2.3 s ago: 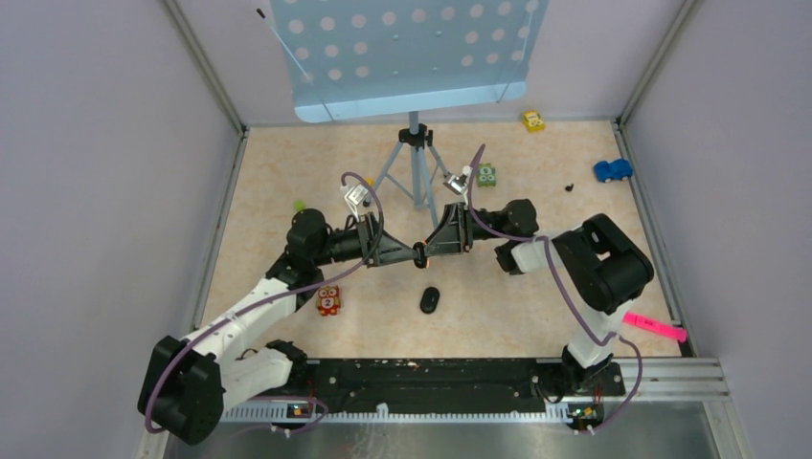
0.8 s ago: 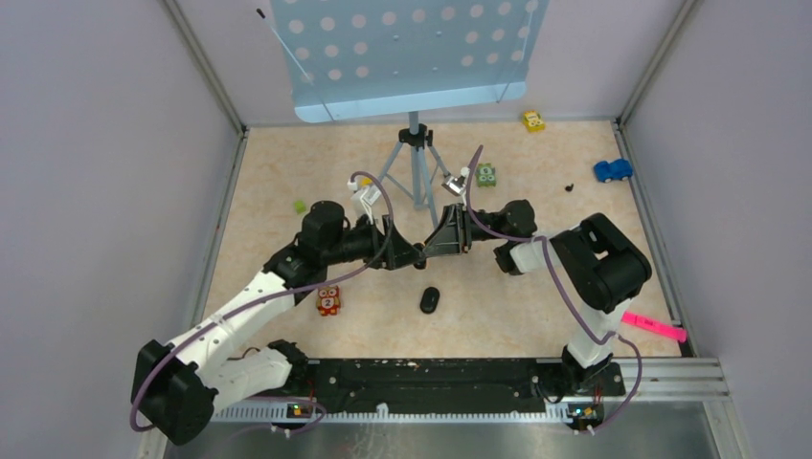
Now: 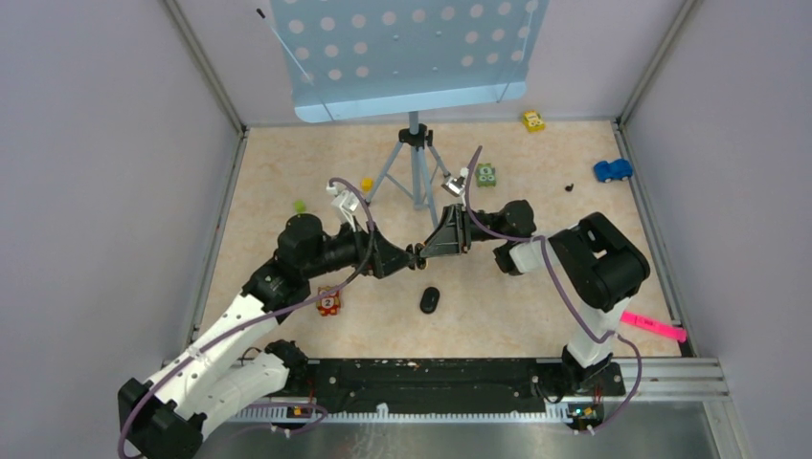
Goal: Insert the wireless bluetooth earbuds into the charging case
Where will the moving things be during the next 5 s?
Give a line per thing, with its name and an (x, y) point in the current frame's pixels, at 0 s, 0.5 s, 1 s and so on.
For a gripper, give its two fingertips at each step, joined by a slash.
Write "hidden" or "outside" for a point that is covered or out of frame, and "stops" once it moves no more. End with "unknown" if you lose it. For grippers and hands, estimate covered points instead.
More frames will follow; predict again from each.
black charging case with gold rim: (416, 256) (421, 249) (425, 242) stops
robot's left gripper: (397, 250)/(414, 257) (400, 255)/(413, 260) (411, 257)/(420, 259) (409, 244)/(418, 244) (416, 240)/(420, 241) (419, 236)/(422, 237) (421, 235)/(424, 235) stops
robot's right gripper: (418, 254)/(416, 253) (422, 259)/(420, 258) (438, 248)/(435, 247) (433, 230)/(430, 230) stops

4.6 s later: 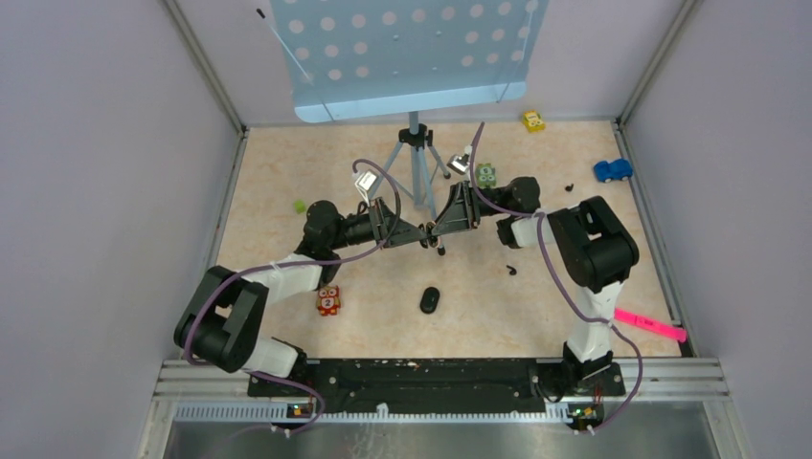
black charging case with gold rim: (428, 235) (427, 238) (424, 249) (421, 258) (419, 261) stops
robot's left gripper: (426, 234)/(427, 233) (425, 236)/(426, 235) (421, 249)/(422, 249) (418, 255)/(419, 255) (413, 261)/(415, 261) stops
robot's right gripper: (429, 233)/(427, 233) (432, 233)/(426, 234) (479, 229)/(474, 235) (505, 202)/(531, 212) (558, 210)/(573, 220) (564, 187)/(576, 195) (568, 188)/(577, 192) (573, 197)/(577, 199) (567, 196)/(580, 202) (568, 191)/(578, 196) (574, 192)/(579, 194)

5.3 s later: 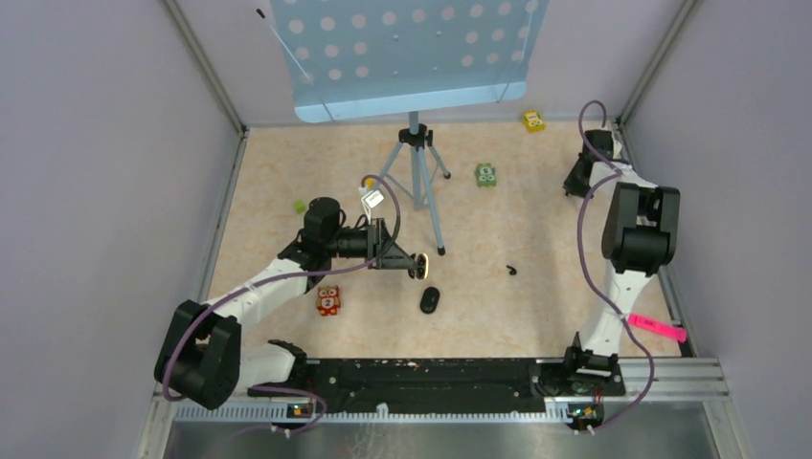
black earbud: (567, 194) (537, 218) (530, 257) (530, 270) (532, 270) (532, 271) (531, 272) (530, 272) (530, 270) (526, 274) (522, 279)
robot's right gripper: (569, 192)/(572, 194) (529, 214)/(532, 215) (528, 257)/(532, 258) (525, 265)/(539, 269) (524, 258)/(553, 271) (536, 263)/(552, 273) (530, 271)/(541, 276) (532, 267)/(538, 270) (534, 263)/(538, 265) (525, 273)/(531, 275) (522, 277)/(533, 280)

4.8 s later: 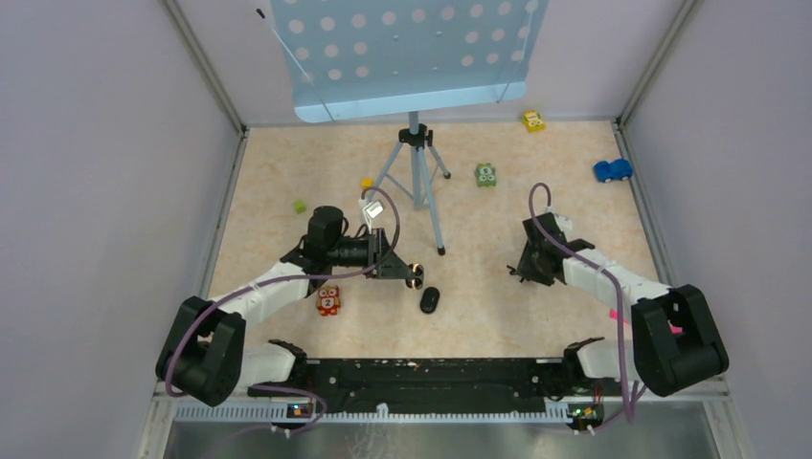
black earbud: (521, 279) (523, 279) (523, 279) (521, 279) (520, 279) (518, 279) (496, 267) (471, 257) (440, 264) hidden hidden
robot's left gripper: (412, 274)/(414, 274) (412, 274)/(414, 273) (411, 274)/(414, 274) (411, 274)/(414, 274) (411, 274)/(414, 274) (411, 274)/(414, 274) (412, 275)/(414, 275) (415, 270)/(417, 269) (417, 265)/(419, 263) (419, 261)/(420, 258) (419, 271)/(420, 267)
robot's right gripper: (521, 273)/(532, 277) (524, 277)/(534, 281) (525, 273)/(530, 275) (521, 274)/(529, 276) (519, 275)/(528, 278) (521, 276)/(525, 277) (507, 256)/(511, 256) (470, 250)/(474, 249) (430, 262)/(433, 260) (425, 256)/(429, 255) (426, 255)/(430, 254)

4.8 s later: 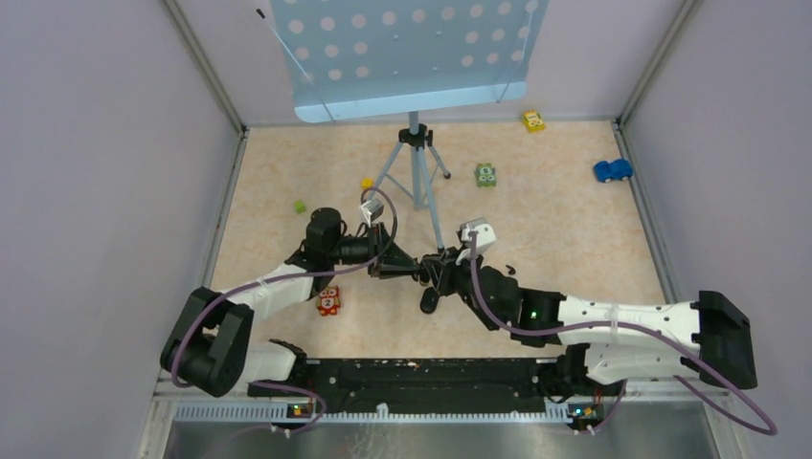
black earbud: hidden hidden hidden hidden hidden hidden hidden hidden (469, 285) (456, 313) (449, 327)
robot's right gripper: (426, 257)/(429, 256) (428, 258)/(432, 257) (429, 266)/(433, 265) (432, 269)/(436, 268) (430, 270)/(434, 269) (428, 275)/(432, 274) (429, 284)/(433, 282) (430, 285)/(433, 284) (472, 284)/(474, 284) (470, 288)/(470, 288) (470, 307)/(480, 305)

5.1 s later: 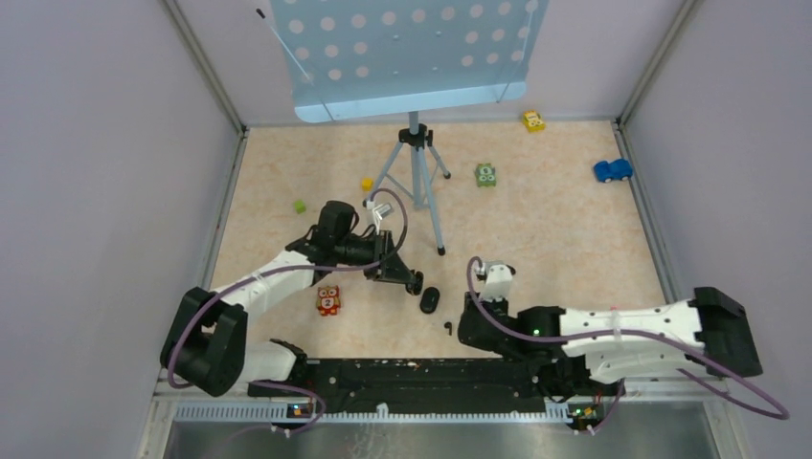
robot's right gripper: (463, 316)/(476, 314) (442, 322)/(455, 321) (444, 321)/(452, 320) (446, 322)/(453, 321) (441, 322)/(451, 321) (441, 325)/(457, 323) (439, 329)/(454, 325) (445, 327)/(453, 325) (451, 325)/(455, 324) (447, 292)/(451, 291) (430, 280)/(434, 278)

